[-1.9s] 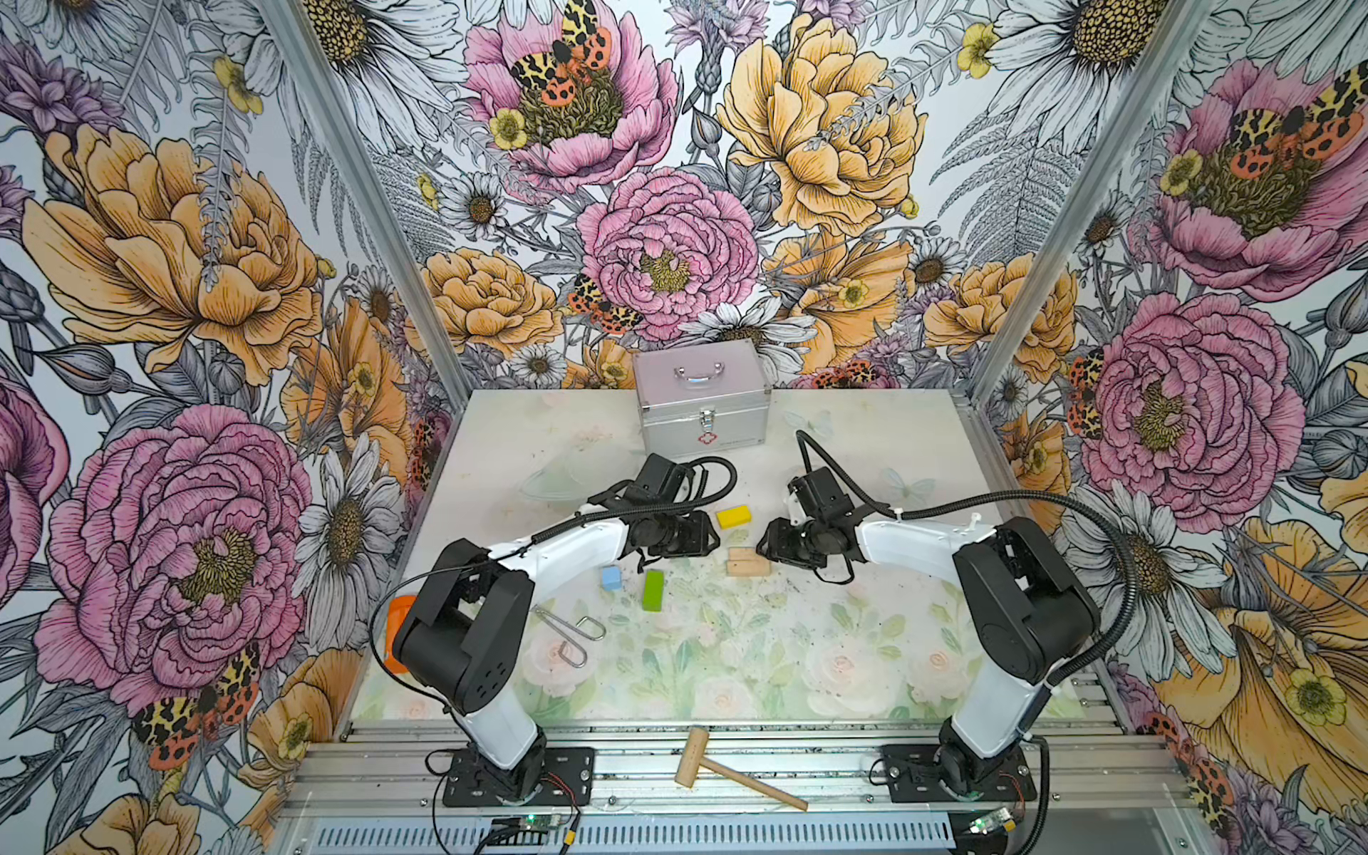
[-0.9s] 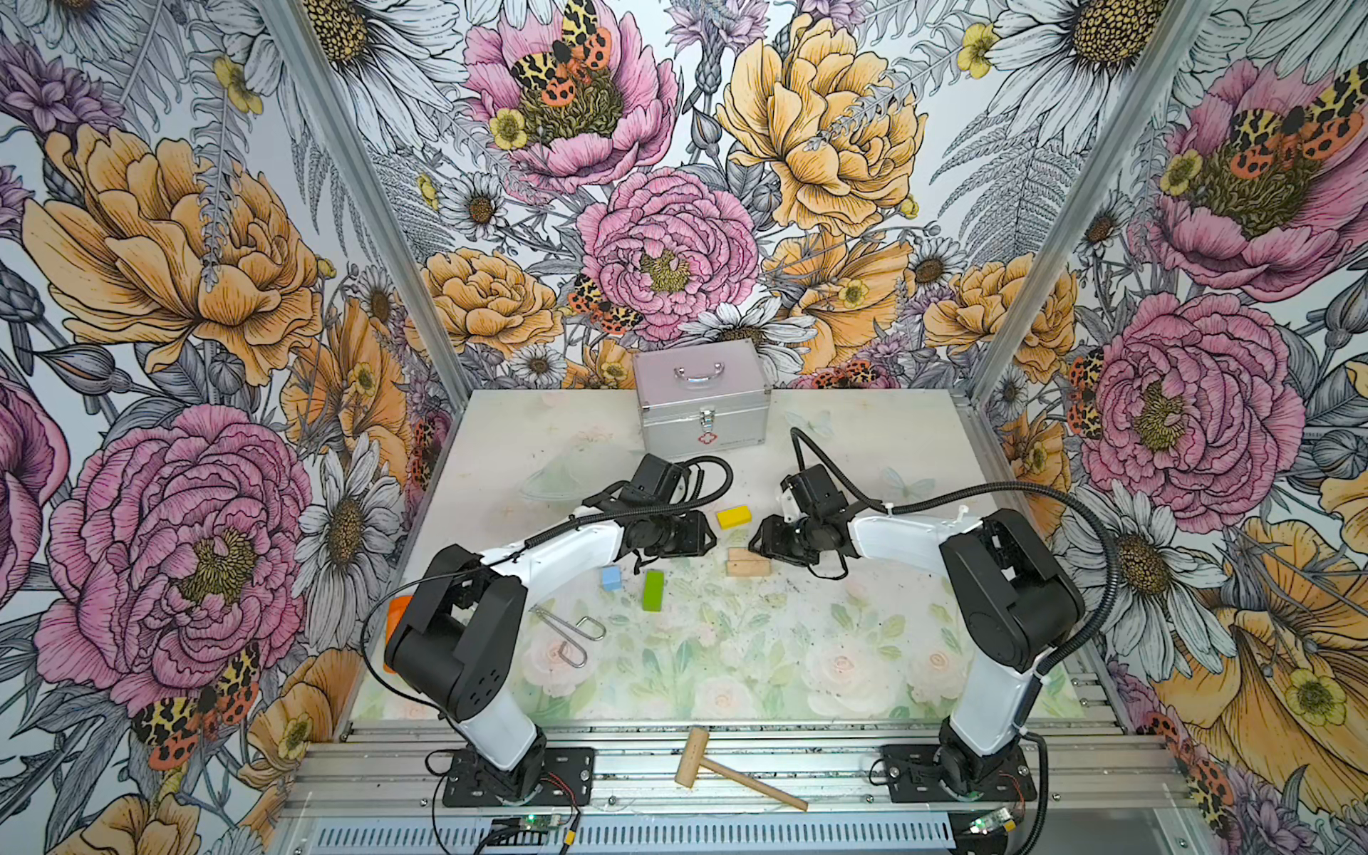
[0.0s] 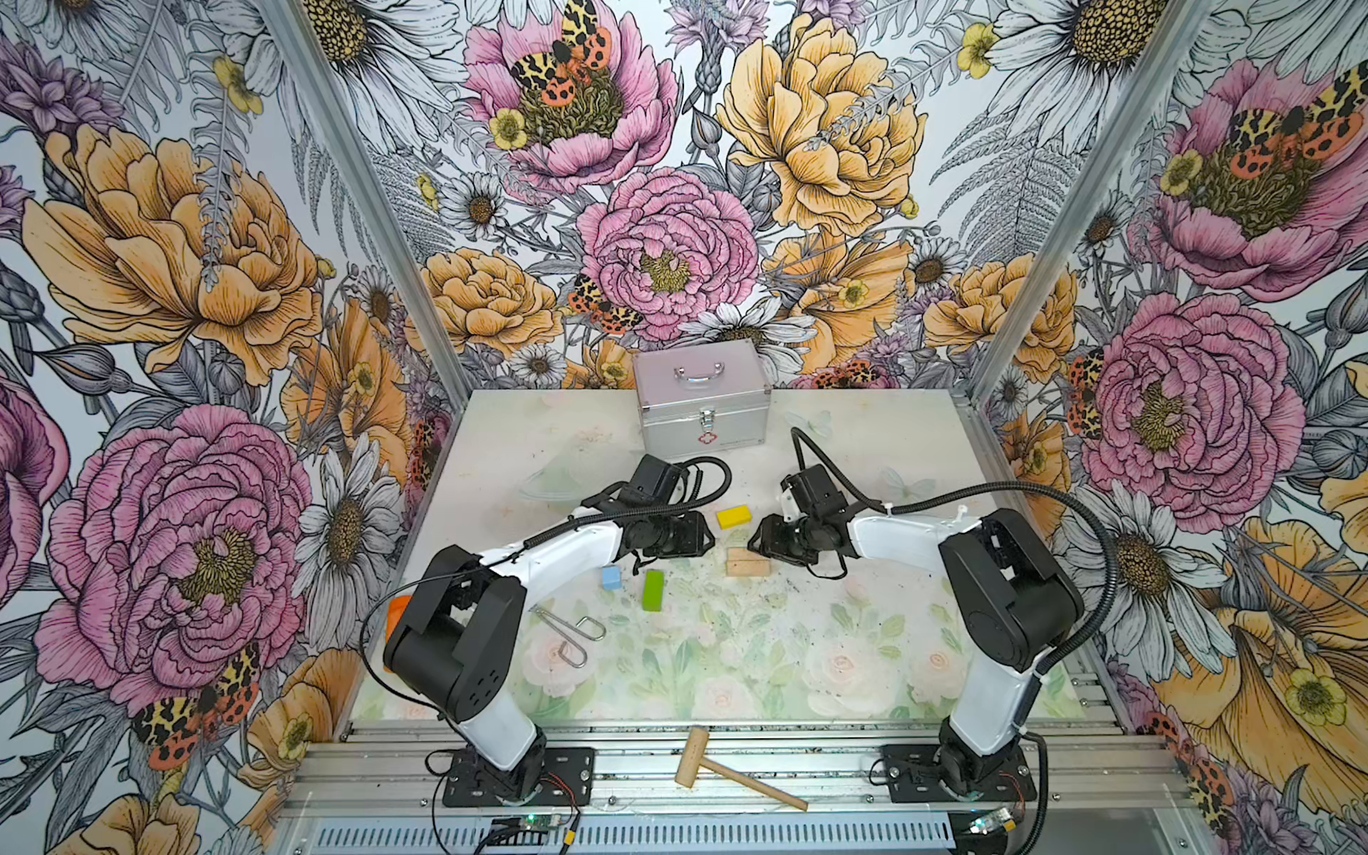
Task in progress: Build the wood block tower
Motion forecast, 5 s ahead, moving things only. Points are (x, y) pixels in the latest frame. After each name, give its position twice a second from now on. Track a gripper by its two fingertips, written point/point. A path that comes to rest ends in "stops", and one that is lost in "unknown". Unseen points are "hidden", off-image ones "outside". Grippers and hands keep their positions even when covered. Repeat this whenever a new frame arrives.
left gripper: (714, 541)/(710, 547) (714, 541)/(710, 547) (714, 541)/(710, 547) (722, 547)/(718, 554) (686, 527)/(681, 540) (659, 519)/(652, 536) (648, 524)/(641, 541) stops
right gripper: (748, 545)/(752, 551) (746, 545)/(750, 551) (750, 545)/(755, 551) (759, 534)/(763, 543) (743, 512)/(748, 526) (727, 501)/(734, 519) (714, 502)/(722, 524) stops

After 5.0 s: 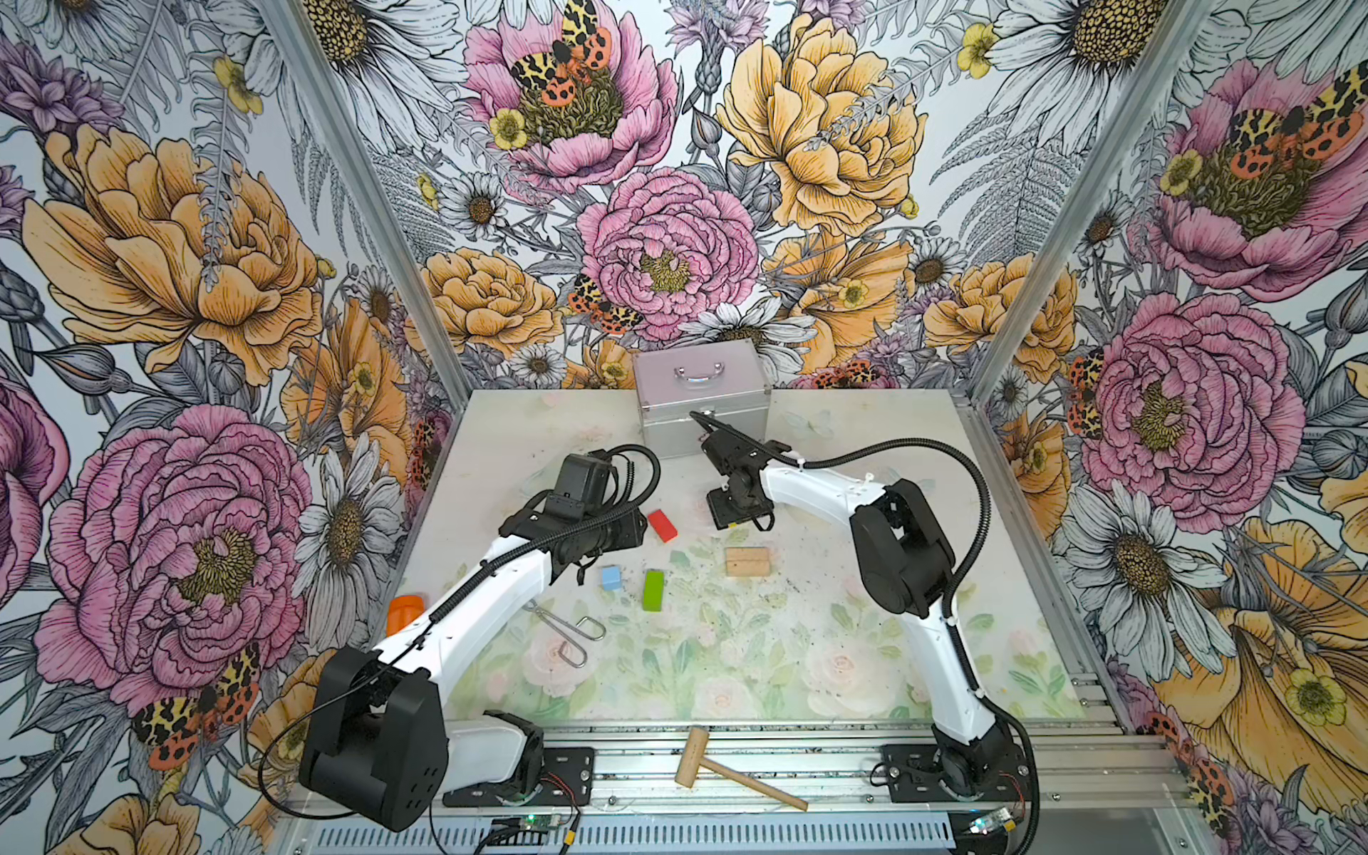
right gripper: (716, 511)/(722, 528) (718, 509)/(725, 526) (727, 518)/(734, 537) (727, 537)/(734, 556) (728, 553)/(738, 570) (725, 560)/(737, 575) stops

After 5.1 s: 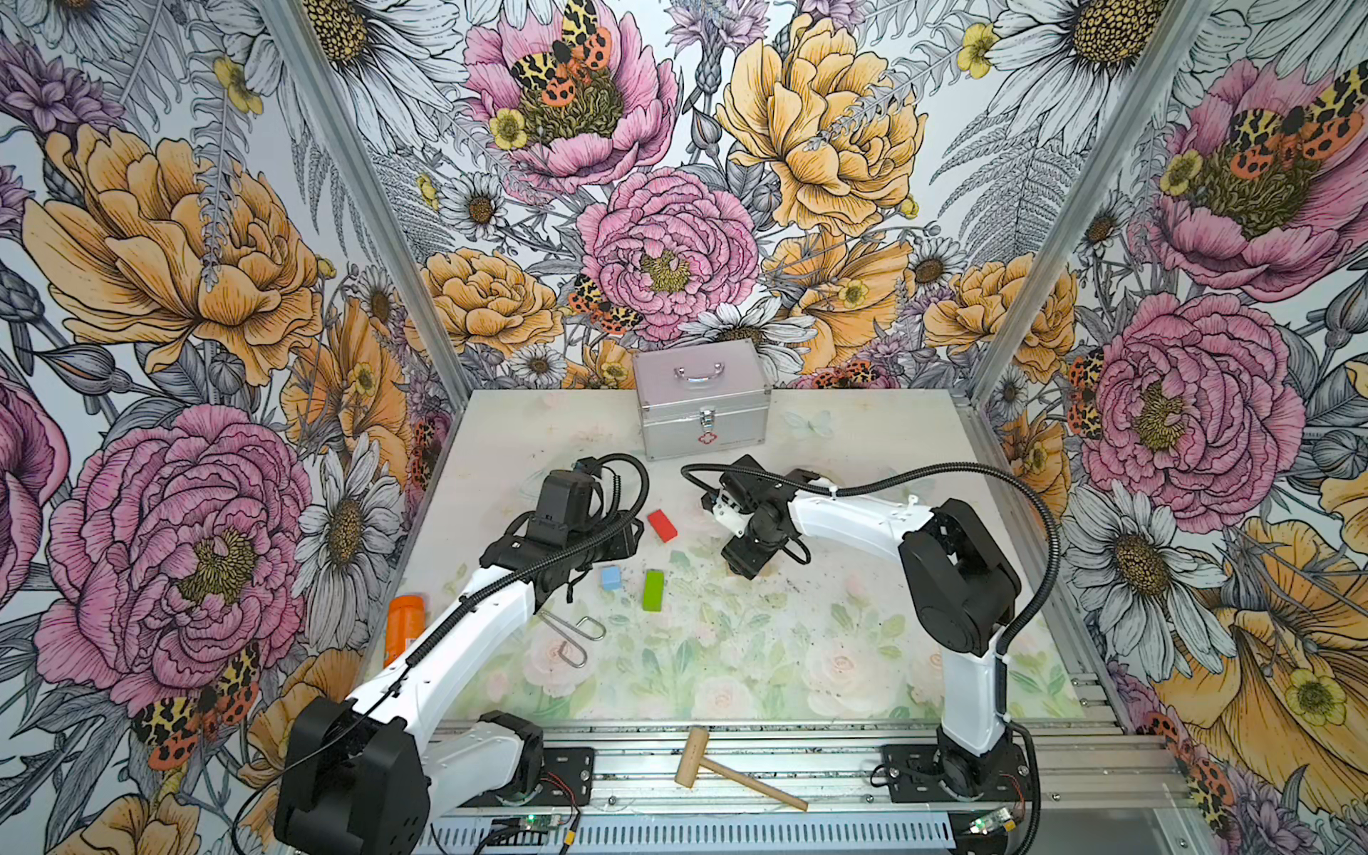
left gripper: (643, 528)/(635, 551) (643, 528)/(635, 551) (660, 511)/(652, 532) (720, 510)/(713, 525) (733, 526)/(727, 538) (733, 531)/(727, 541) (733, 536)/(726, 544) (731, 540)/(725, 548) stops
right gripper: (729, 562)/(748, 577) (727, 560)/(748, 577) (752, 511)/(774, 532) (762, 543)/(770, 567) (763, 549)/(767, 569) (763, 553)/(766, 572) (763, 554)/(765, 571) (761, 550)/(763, 567) (757, 543)/(759, 560) stops

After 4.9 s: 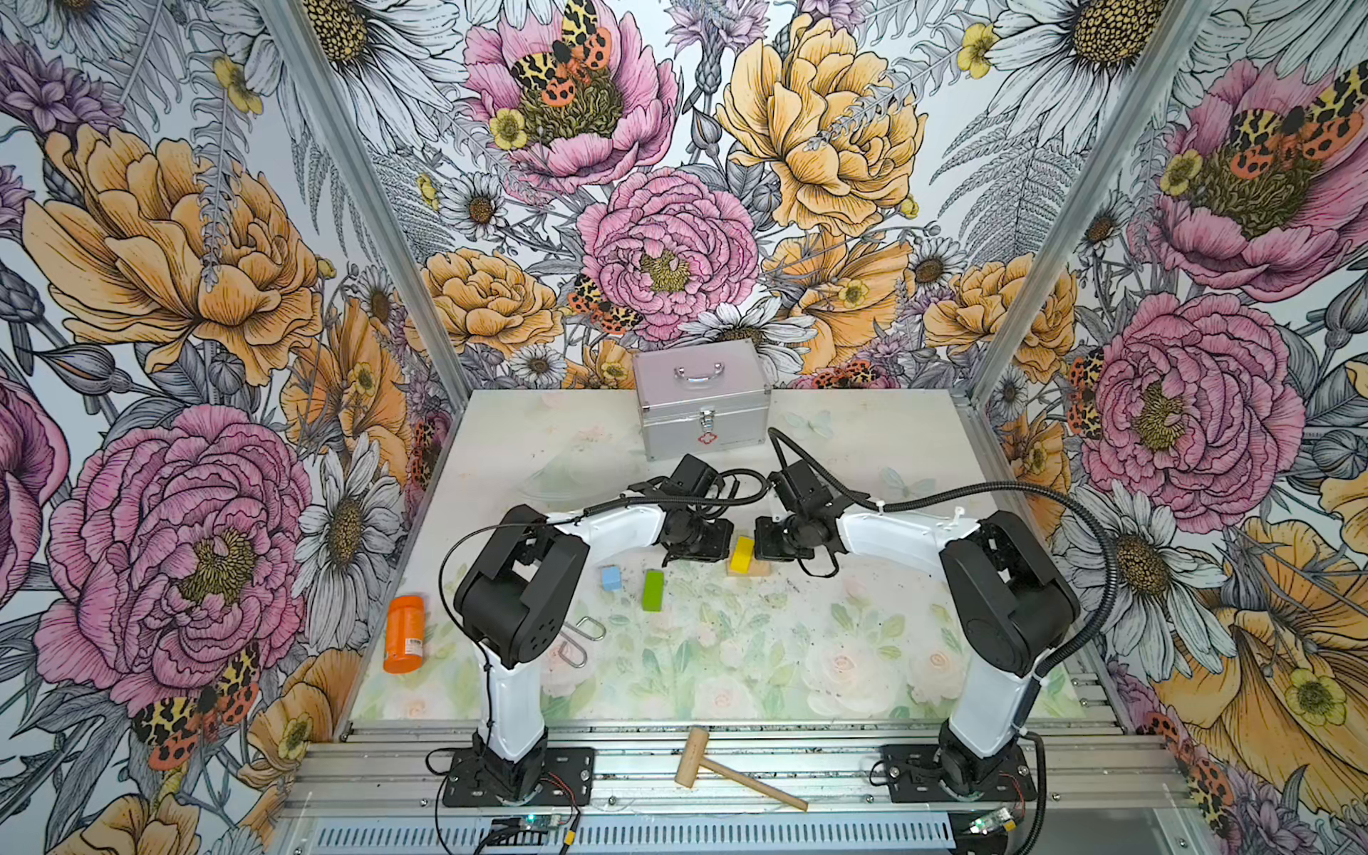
left gripper: (729, 549)/(722, 558) (732, 552)/(726, 562) (733, 554)/(729, 565) (733, 556)/(728, 567) (733, 558)/(727, 569) (724, 537)/(718, 547) (665, 531)/(691, 531) (633, 530)/(677, 524) (640, 527)/(679, 520) (655, 526)/(688, 521) (672, 526)/(699, 523)
right gripper: (755, 543)/(757, 558) (755, 543)/(757, 558) (754, 543)/(756, 558) (752, 543)/(754, 558) (750, 543)/(752, 558) (759, 534)/(762, 549) (772, 525)/(774, 540) (785, 523)/(787, 539) (797, 525)/(799, 542) stops

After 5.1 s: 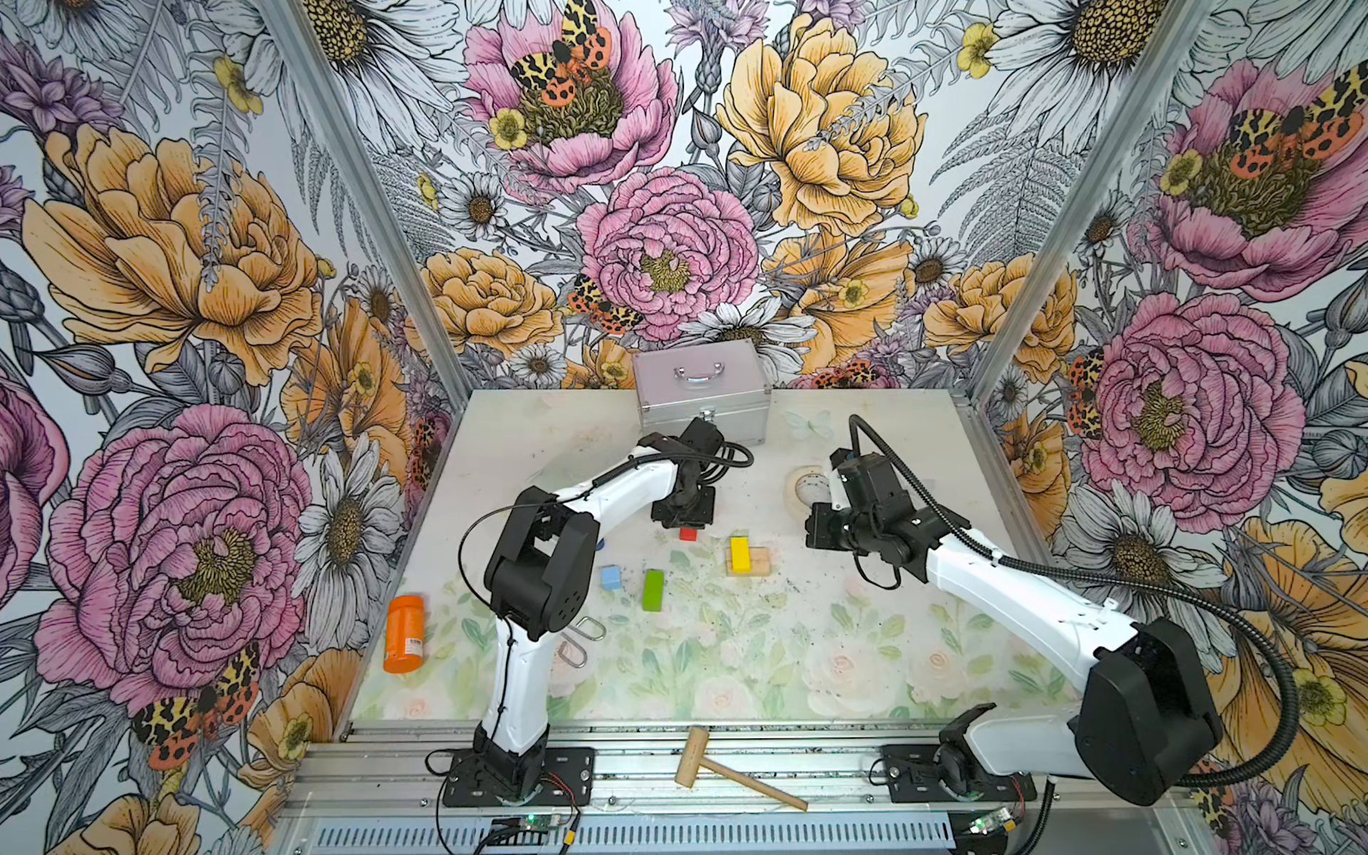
red block: (688, 526) (726, 539) (757, 550) stops
left gripper: (676, 526)/(701, 524) (713, 539)/(740, 537) (744, 550)/(772, 548) (746, 552)/(774, 550) (746, 557)/(774, 555) (746, 558)/(774, 556) (746, 558)/(774, 556) (746, 558)/(774, 556) (745, 558)/(775, 556) (741, 555)/(781, 553) (723, 532)/(766, 527)
right gripper: (806, 530)/(808, 545) (826, 530)/(829, 549) (843, 531)/(847, 552) (845, 533)/(849, 554) (846, 536)/(851, 557) (847, 537)/(851, 558) (847, 539)/(851, 560) (847, 539)/(851, 560) (847, 539)/(851, 560) (846, 539)/(851, 560) (833, 540)/(840, 560)

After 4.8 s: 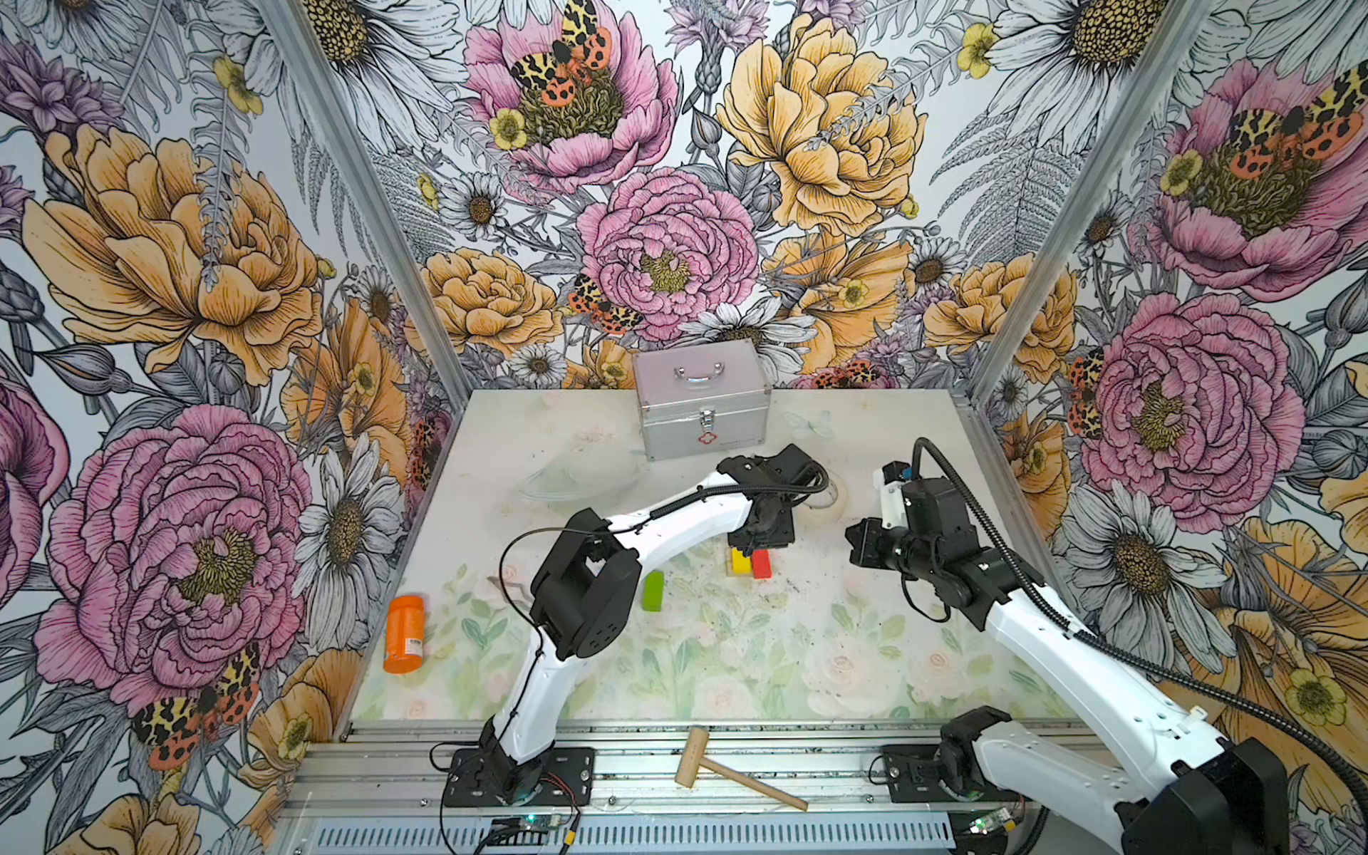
left gripper: (740, 547)/(782, 543) (699, 509)/(742, 502) (688, 526)/(722, 519) (702, 528)/(726, 523) (714, 533)/(732, 531) (716, 534)/(733, 532) (716, 534)/(733, 532) (715, 530)/(734, 528) (714, 524)/(735, 522) (716, 524)/(737, 522) (722, 532)/(742, 530)
right gripper: (844, 539)/(851, 560) (817, 543)/(825, 560) (776, 545)/(784, 556) (771, 549)/(777, 559) (768, 549)/(774, 560) (764, 549)/(770, 558) (760, 548)/(766, 558) (762, 561)/(768, 572) (766, 579)/(771, 589) (767, 590)/(772, 601) (759, 581)/(765, 592)

